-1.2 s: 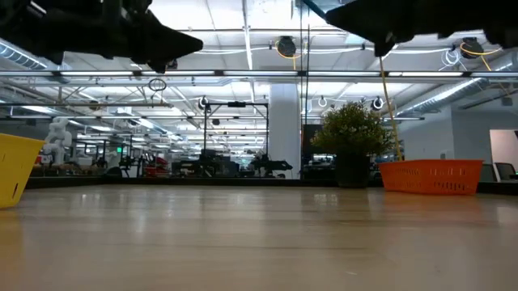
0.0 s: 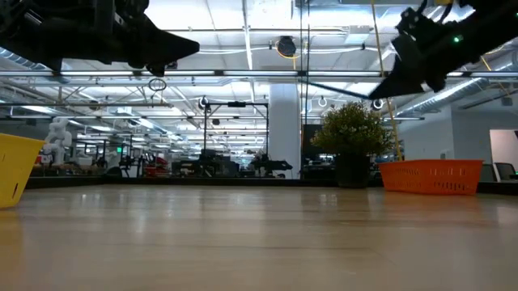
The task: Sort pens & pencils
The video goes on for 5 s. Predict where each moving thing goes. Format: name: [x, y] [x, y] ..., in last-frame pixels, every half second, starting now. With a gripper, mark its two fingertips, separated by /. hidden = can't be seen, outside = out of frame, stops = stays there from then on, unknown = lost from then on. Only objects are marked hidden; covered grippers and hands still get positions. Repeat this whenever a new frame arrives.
blue pen: [338, 91] hidden hidden hidden hidden [446, 161] [446, 161] hidden hidden hidden hidden
robot's left gripper: [198, 46]/[198, 46] [199, 51]/[199, 51] [199, 51]/[199, 51] [199, 51]/[199, 50] [199, 51]/[199, 50] [199, 51]/[199, 50] [199, 51]/[199, 50] [199, 51]/[199, 51] [199, 55]/[199, 55] [170, 20]/[170, 20] [130, 64]/[130, 63]
robot's right gripper: [375, 94]/[375, 94] [436, 130]/[436, 130] [462, 146]/[462, 146] [465, 148]/[465, 148] [453, 146]/[460, 145] [444, 140]/[445, 140] [434, 145]/[434, 145] [443, 155]/[443, 155] [429, 150]/[429, 150] [355, 73]/[355, 73] [363, 38]/[363, 38]

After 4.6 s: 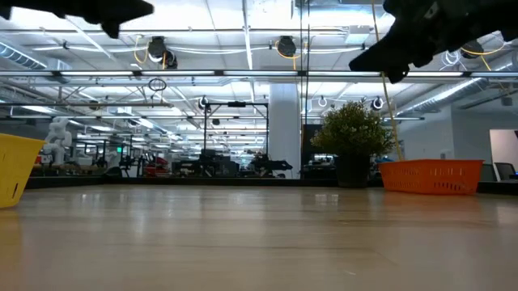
robot's left gripper: [157, 12]/[157, 12] [129, 77]/[129, 77] [127, 89]/[127, 88] [128, 85]/[127, 84] stops
robot's right gripper: [353, 63]/[353, 63] [368, 32]/[368, 32] [399, 63]/[399, 63] [432, 99]/[432, 99] stops

